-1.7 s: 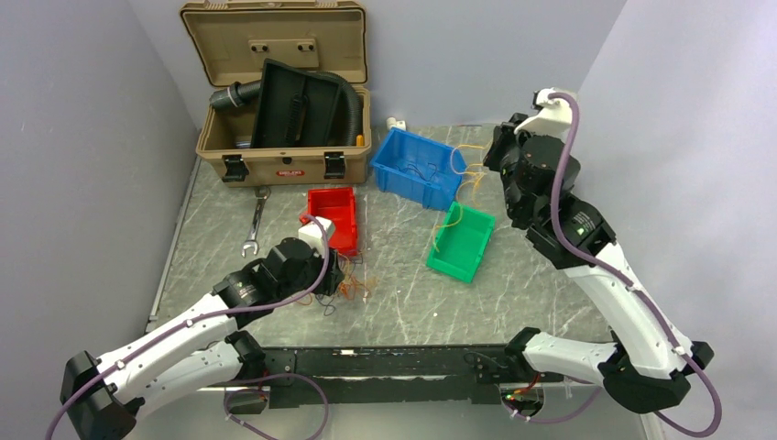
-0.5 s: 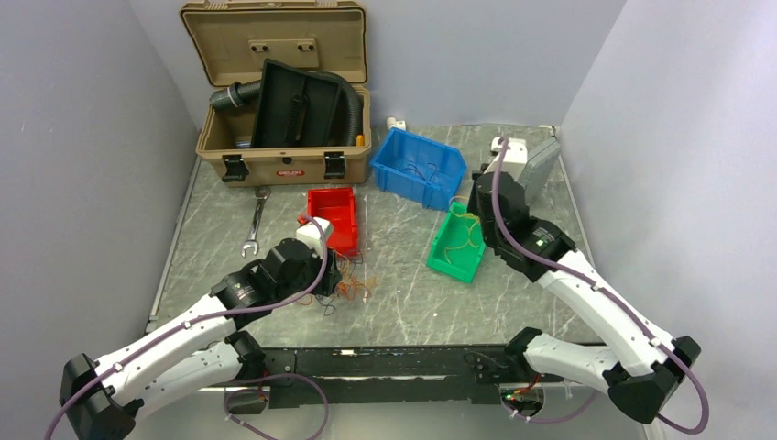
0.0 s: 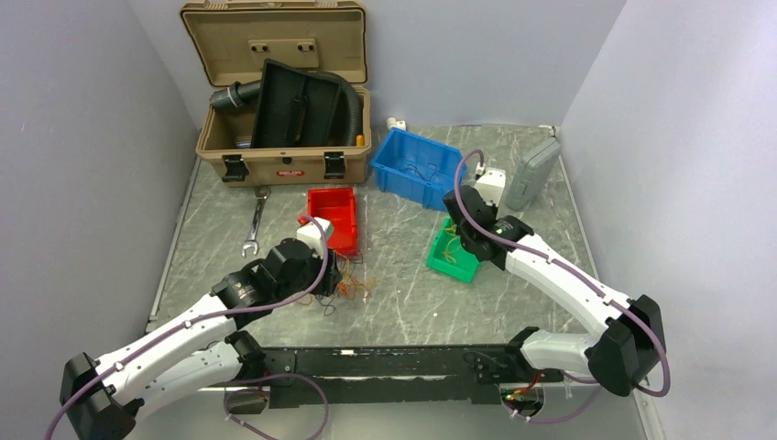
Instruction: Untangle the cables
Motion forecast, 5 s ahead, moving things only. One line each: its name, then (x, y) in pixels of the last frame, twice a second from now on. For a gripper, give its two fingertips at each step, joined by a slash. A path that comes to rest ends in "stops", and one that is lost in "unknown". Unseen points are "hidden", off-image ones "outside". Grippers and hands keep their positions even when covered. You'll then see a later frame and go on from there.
yellow cable: (340, 282) (340, 282) (340, 282) (340, 282) (340, 282) (340, 282) (345, 273) (404, 255) (482, 228) (471, 206) (442, 186)
dark purple cable: (336, 278) (336, 278) (336, 278) (336, 278) (336, 278) (336, 278) (340, 276) (384, 254) (482, 252) (489, 256) (489, 256)
orange cable: (347, 284) (347, 284) (347, 284) (347, 284) (345, 284) (341, 284) (343, 275) (339, 276) (328, 278) (329, 280) (350, 292)
orange cable: (334, 277) (334, 277) (334, 277) (334, 277) (334, 277) (332, 275) (331, 268) (325, 270) (315, 271) (318, 273) (345, 285)
tangle of orange and dark cables: (333, 288) (333, 288) (333, 288) (333, 288) (333, 288) (330, 288) (334, 280) (329, 281) (319, 283) (323, 284) (348, 295)
robot's left gripper: (324, 269)/(341, 275) (324, 269)/(341, 275) (321, 268)/(341, 275) (310, 267)/(342, 276) (299, 277)/(326, 277) (309, 273)/(326, 272) (313, 266)/(313, 266) (301, 269)/(301, 269) (291, 269)/(291, 269) (297, 260)/(297, 260) (341, 277)/(341, 277)
robot's right gripper: (474, 220)/(474, 221) (467, 231)/(467, 231) (457, 232)/(475, 237) (425, 224)/(450, 225) (364, 256)/(382, 251) (344, 278)/(354, 276) (370, 257)/(371, 257) (431, 231)/(431, 231) (524, 198)/(524, 198) (504, 183)/(504, 184) (474, 160)/(475, 159)

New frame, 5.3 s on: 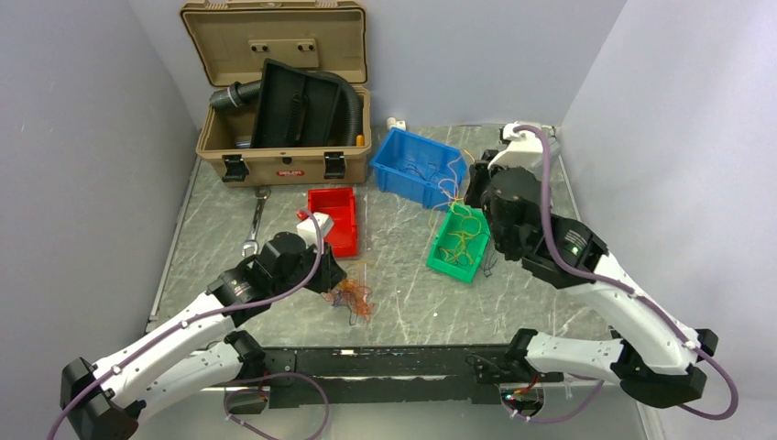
yellow cable: (454, 199) (461, 228) (466, 244) (466, 244) (466, 244) (466, 244) (467, 243) (467, 241) (465, 239) (464, 238) (461, 244)
dark purple cable: (489, 256) (489, 256) (489, 256) (489, 256) (489, 256) (489, 256) (499, 249) (526, 224) (527, 175) (476, 126) (420, 126)
robot's left gripper: (342, 272)/(345, 273) (331, 265)/(351, 273) (330, 266)/(350, 274) (327, 266)/(347, 274) (325, 267)/(345, 275) (323, 267)/(343, 275) (319, 266)/(340, 274) (317, 268)/(343, 277) (324, 269)/(352, 280) (321, 264)/(351, 275) (331, 242)/(358, 260)
robot's right gripper: (474, 165)/(475, 165) (475, 186)/(480, 186) (486, 204)/(514, 215) (520, 249)/(529, 269) (493, 258)/(497, 279) (486, 259)/(485, 279) (493, 272)/(493, 272) (552, 239)/(552, 239) (535, 170)/(536, 171) (501, 104)/(501, 104) (433, 111)/(434, 111)

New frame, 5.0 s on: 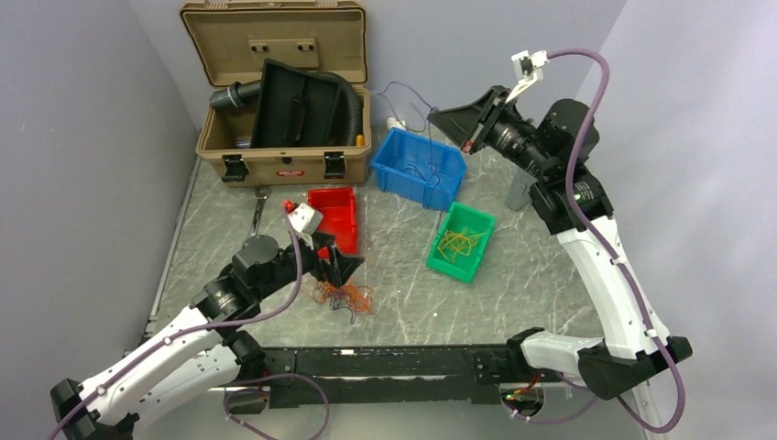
dark purple cable: (415, 128) (418, 136) (421, 189) (417, 216) (413, 220) (410, 223) (410, 225) (410, 223) (383, 212) (340, 202) (333, 204)
robot's left gripper: (337, 237)/(363, 257) (415, 198)/(434, 224) (441, 195)/(441, 195) (421, 189)/(421, 189) (419, 192)/(419, 192) (419, 193)/(419, 193) (420, 195)/(420, 195) (417, 197)/(417, 197) (371, 198)/(371, 198) (344, 175)/(344, 175) (347, 172)/(347, 172)
robot's right gripper: (430, 114)/(431, 114) (428, 130)/(428, 130) (440, 147)/(453, 148) (449, 218)/(473, 226) (433, 226)/(443, 242) (427, 232)/(432, 246) (433, 237)/(439, 250) (428, 244)/(428, 244) (454, 229)/(455, 233) (460, 233)/(468, 250) (457, 208)/(477, 226)

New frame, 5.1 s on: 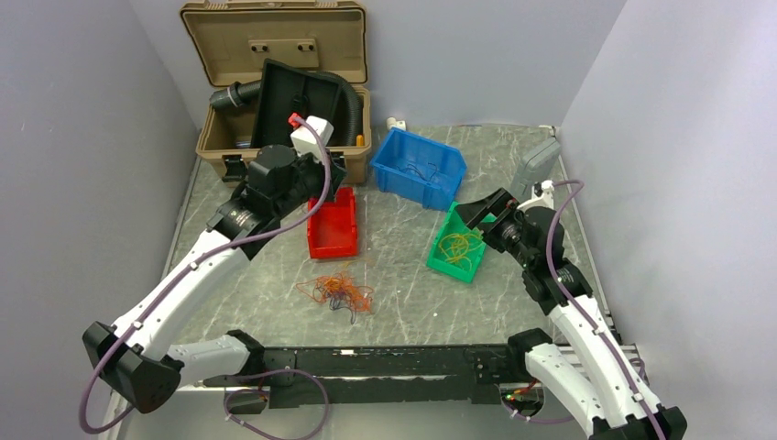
dark purple cable: (331, 204) (331, 217) (331, 226) (331, 226) (330, 220) (342, 181) (378, 176) (413, 175) stops
robot's left gripper: (345, 171)/(345, 171) (342, 180)/(342, 180) (340, 194)/(340, 194) (336, 197)/(336, 197) (338, 200)/(338, 200) (352, 147)/(352, 147) (417, 104)/(417, 104) (424, 134)/(426, 134) (389, 146)/(416, 149) (318, 209)/(349, 221) (313, 260)/(336, 266)
robot's right gripper: (458, 207)/(479, 223) (451, 198)/(476, 209) (414, 178)/(440, 171) (411, 186)/(414, 185) (389, 182)/(412, 177) (413, 158)/(442, 153) (467, 143)/(499, 148) (482, 137)/(514, 144) (475, 160)/(506, 167) (402, 249)/(425, 243) (356, 288)/(373, 278)

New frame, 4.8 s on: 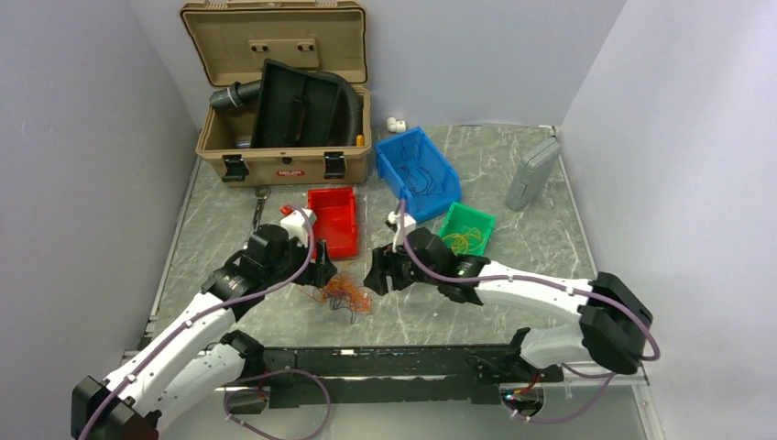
orange cable: (350, 294) (352, 291) (364, 274) (380, 255) (398, 236) (397, 232) (411, 222) (516, 197) (458, 192) (381, 194) (339, 206)
orange cable: (336, 289) (336, 289) (336, 286) (346, 286) (359, 286) (359, 286) (359, 289) (357, 287) (354, 290) (345, 292) (333, 288)
tangle of orange and dark cables: (341, 295) (341, 295) (342, 292) (353, 290) (366, 288) (369, 289) (368, 291) (360, 292) (358, 295) (350, 295) (337, 294)
robot's left gripper: (311, 262)/(335, 269) (321, 270)/(336, 274) (328, 272)/(328, 272) (327, 276)/(327, 276) (319, 256)/(344, 263) (359, 254)/(376, 274) (385, 264)/(385, 264) (350, 276)/(350, 276) (341, 274)/(341, 274) (334, 274)/(334, 274) (326, 268)/(326, 268)
robot's right gripper: (365, 282)/(384, 272) (343, 287)/(353, 281) (360, 262)/(361, 261) (397, 218)/(398, 218) (405, 205)/(406, 204) (402, 202)/(403, 202) (416, 194)/(416, 194) (559, 175)/(560, 175) (483, 176)/(484, 176) (377, 174)/(377, 174) (331, 178)/(331, 178)

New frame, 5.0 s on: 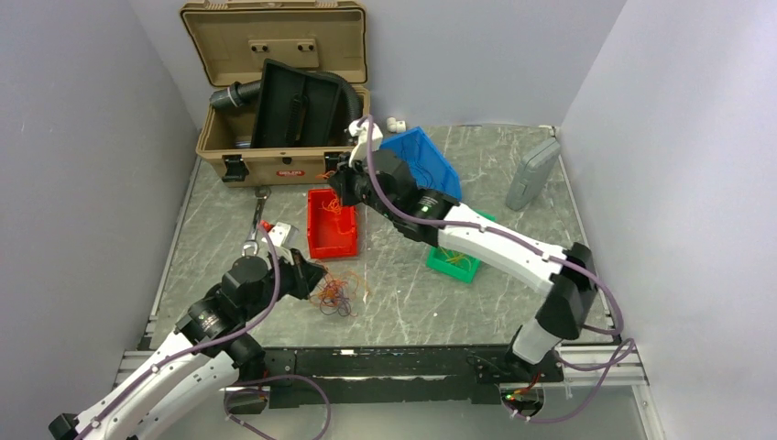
orange cable: (335, 207) (331, 224) (335, 230) stops
orange cable: (331, 288) (328, 289) (327, 287) (329, 280) (331, 274) (333, 264) (333, 226) (340, 224) (339, 218) (344, 216) (336, 209)
tangle of orange and dark cables: (336, 294) (333, 295) (331, 293) (334, 288) (336, 282) (351, 288) (381, 284) (390, 286) stops
robot's left gripper: (326, 268)/(326, 268) (323, 266)/(323, 266) (322, 261)/(322, 261) (326, 258)/(326, 258) (331, 253)/(331, 253) (339, 242)/(339, 242) (302, 184)/(302, 184) (301, 171)/(301, 171) (307, 165)/(307, 165) (310, 166)/(310, 166) (322, 163)/(322, 163)
robot's right gripper: (329, 180)/(330, 179) (310, 198)/(328, 192) (352, 236)/(376, 225) (357, 294)/(371, 273) (322, 290)/(337, 269) (323, 268)/(333, 260) (385, 285)/(390, 284) (406, 280)/(409, 279) (399, 245)/(400, 245) (376, 222)/(376, 221) (347, 213)/(347, 213)

